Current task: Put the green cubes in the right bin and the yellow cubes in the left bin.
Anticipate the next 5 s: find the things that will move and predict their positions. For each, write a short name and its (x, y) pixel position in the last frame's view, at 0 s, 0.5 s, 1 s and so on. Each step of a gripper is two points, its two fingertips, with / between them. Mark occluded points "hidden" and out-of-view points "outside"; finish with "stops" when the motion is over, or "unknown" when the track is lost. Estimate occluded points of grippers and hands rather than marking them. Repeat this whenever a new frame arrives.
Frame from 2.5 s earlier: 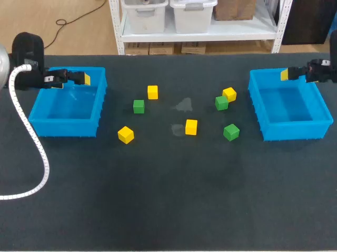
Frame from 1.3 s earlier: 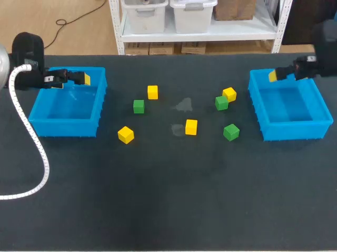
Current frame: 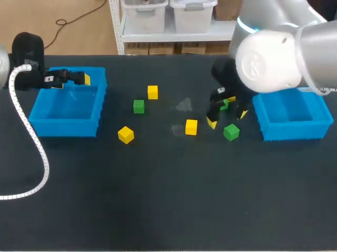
green cube: (231, 132) (231, 132) (231, 132) (238, 115) (244, 97) (281, 96) (281, 114) stops
robot's right gripper: (213, 126)/(237, 118) (220, 135)/(244, 124) (219, 140)/(242, 128) (223, 136)/(236, 129) (228, 106)/(236, 102) (278, 94)/(291, 93) (250, 78)/(281, 73) (206, 92)/(234, 84) (208, 103)/(235, 96) (208, 114)/(234, 108) (214, 115)/(229, 111)

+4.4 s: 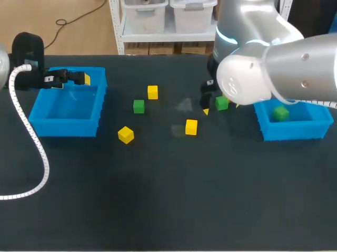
green cube: (222, 103) (222, 103) (216, 101) (216, 99) (216, 97) (217, 100) stops
robot's right gripper: (208, 113)/(234, 106) (212, 115)/(231, 111) (219, 109)/(220, 109) (220, 103)/(220, 103) (221, 96)/(221, 96) (217, 95)/(217, 95) (217, 100)/(217, 100) (218, 96)/(219, 96) (217, 103)/(217, 103) (216, 96)/(217, 96) (205, 97)/(225, 101)

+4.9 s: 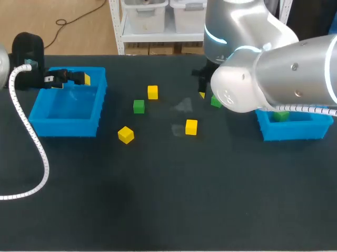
green cube: (217, 100) (217, 100) (217, 100) (218, 98) (222, 88) (225, 78) (241, 79) (276, 97) hidden hidden (273, 99)
robot's right gripper: (206, 97)/(223, 100) (201, 100)/(229, 105) (200, 100)/(227, 104) (197, 99)/(224, 103) (201, 99)/(214, 101) (202, 85)/(212, 86) (242, 61)/(252, 64) (281, 74)/(294, 79) (244, 54)/(274, 59) (168, 54)/(195, 50) (141, 78)/(168, 73)

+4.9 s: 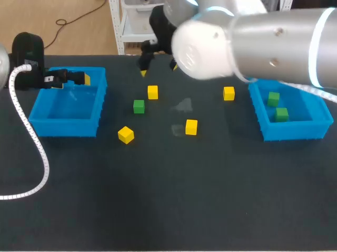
green cube: (138, 107) (138, 107) (138, 107) (138, 106) (138, 104) (137, 101) (187, 71) (249, 46) (286, 82) (290, 88) (293, 97)
robot's right gripper: (144, 74)/(171, 69) (131, 94)/(159, 88) (125, 104)/(152, 97) (126, 111)/(153, 105) (126, 113)/(149, 107) (132, 103)/(141, 100) (162, 46)/(171, 46) (244, 38)/(254, 41) (281, 82)/(290, 86) (287, 83)/(296, 88) (282, 69)/(307, 79)

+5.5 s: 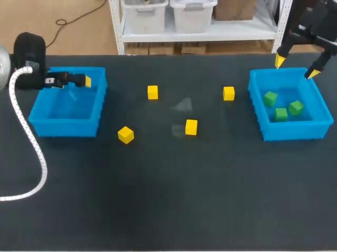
yellow cube: (126, 135) (126, 135) (126, 135) (126, 135) (126, 135) (126, 135) (126, 135) (126, 125) (107, 101) (75, 103) (72, 108)
robot's left gripper: (62, 85)/(88, 84) (97, 86)/(121, 99) (112, 104)/(130, 124) (113, 113)/(132, 131) (117, 119)/(136, 136) (118, 124)/(138, 141) (119, 128)/(138, 142) (127, 131)/(133, 136) (108, 87)/(116, 92) (66, 86)/(79, 92) (102, 72)/(129, 85)

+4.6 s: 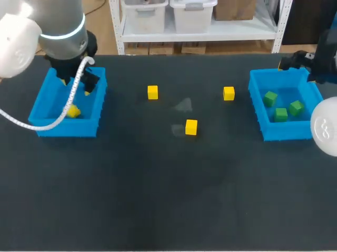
robot's left gripper: (68, 83)/(85, 92) (111, 75)/(137, 87) (135, 86)/(162, 94) (144, 89)/(170, 96) (143, 96)/(165, 101) (146, 94)/(151, 95) (129, 90)/(138, 93) (132, 91)/(158, 96) (141, 94)/(169, 93) (140, 98)/(166, 96) (149, 94)/(158, 94)

